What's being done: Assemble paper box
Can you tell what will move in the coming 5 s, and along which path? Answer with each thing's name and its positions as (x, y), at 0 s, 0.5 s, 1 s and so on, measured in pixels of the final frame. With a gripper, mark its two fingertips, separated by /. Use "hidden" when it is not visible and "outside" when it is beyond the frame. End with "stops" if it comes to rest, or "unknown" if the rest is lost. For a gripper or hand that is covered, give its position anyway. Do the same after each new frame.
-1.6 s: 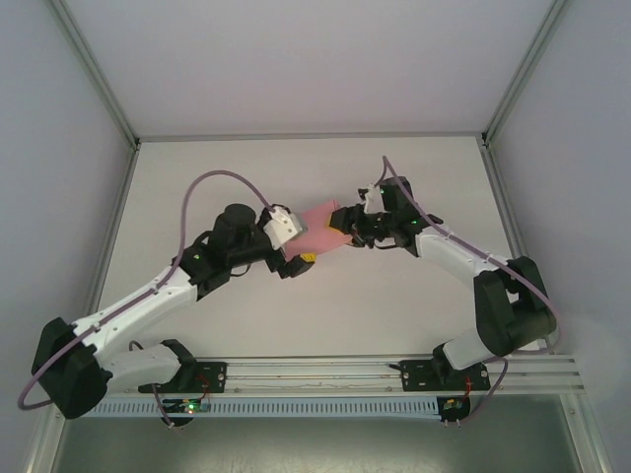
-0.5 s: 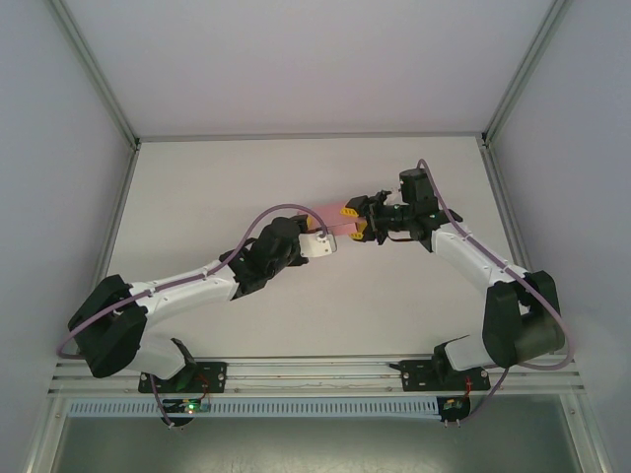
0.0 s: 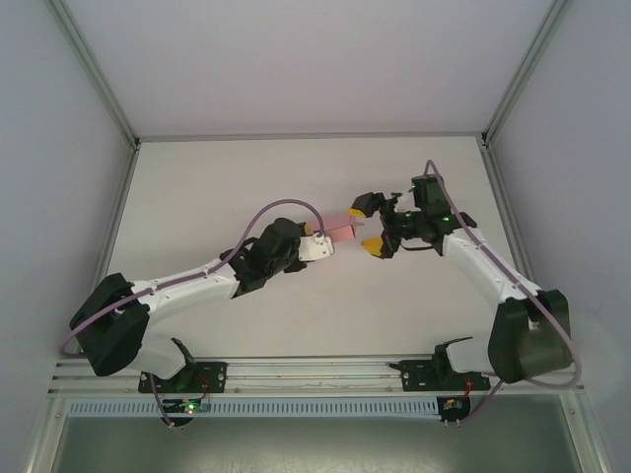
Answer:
pink paper box: (330, 230) (318, 246) (306, 262) (301, 266) (299, 262) (298, 259) (298, 259) (298, 260) stops
robot's left gripper: (309, 229)/(314, 243) (288, 256)/(291, 271) (284, 265)/(286, 279) (284, 266)/(286, 279) (284, 261)/(287, 274) (285, 255)/(290, 267) (285, 254)/(290, 266) (286, 246)/(295, 265) (263, 229)/(283, 248) (261, 252)/(269, 257) (264, 259)/(265, 259)
robot's right gripper: (348, 211)/(361, 240) (366, 217)/(391, 211) (333, 251)/(351, 227) (326, 252)/(332, 242) (325, 245)/(325, 244) (320, 236)/(320, 236) (322, 240)/(322, 240) stops

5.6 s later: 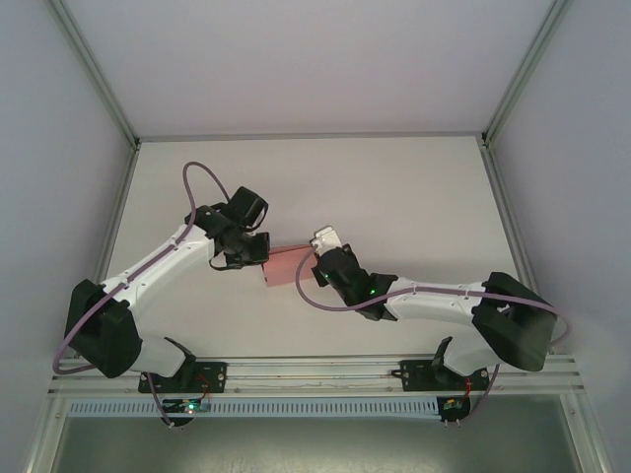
robot's left gripper: (263, 257)/(263, 257) (263, 254)/(263, 253) (263, 252)/(264, 252) (266, 259)/(266, 259) (267, 260)/(268, 260) (254, 266)/(272, 268) (253, 263)/(286, 262) (258, 275)/(273, 267) (270, 262)/(270, 262) (255, 260)/(281, 253) (213, 232)/(248, 222)
robot's right gripper: (319, 249)/(319, 249) (318, 249)/(319, 249) (318, 249)/(319, 249) (315, 252)/(325, 247) (313, 241)/(338, 237) (314, 250)/(326, 250) (316, 250)/(324, 250) (317, 250)/(322, 250) (321, 246)/(324, 246) (313, 239)/(324, 240) (297, 237)/(313, 205)

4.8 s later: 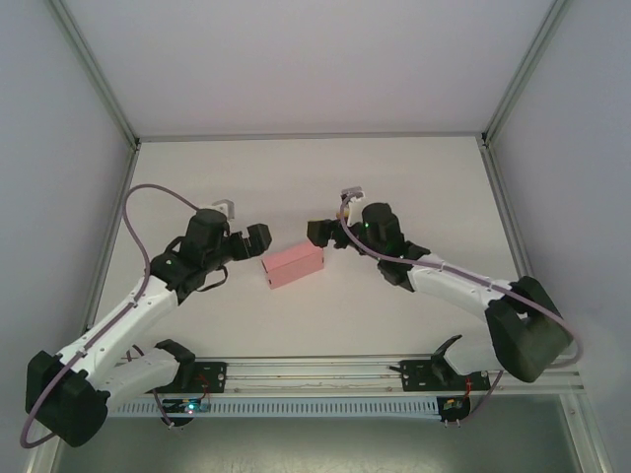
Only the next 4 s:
pink paper box: (293, 264) (293, 264) (299, 254) (304, 244) (309, 237) (312, 237) stops
robot's left gripper: (233, 237)/(265, 230) (210, 233)/(245, 222) (207, 231)/(242, 222) (207, 231)/(242, 222) (202, 233)/(237, 222) (202, 233)/(237, 223) (192, 235)/(228, 225) (157, 241)/(192, 227) (180, 226)/(214, 221)
robot's right gripper: (307, 222)/(334, 214) (304, 265)/(295, 227) (298, 273)/(281, 244) (300, 258)/(295, 248) (318, 230)/(316, 218) (318, 255)/(318, 221) (336, 202)/(370, 187) (413, 226)/(449, 232) (409, 231)/(444, 230)

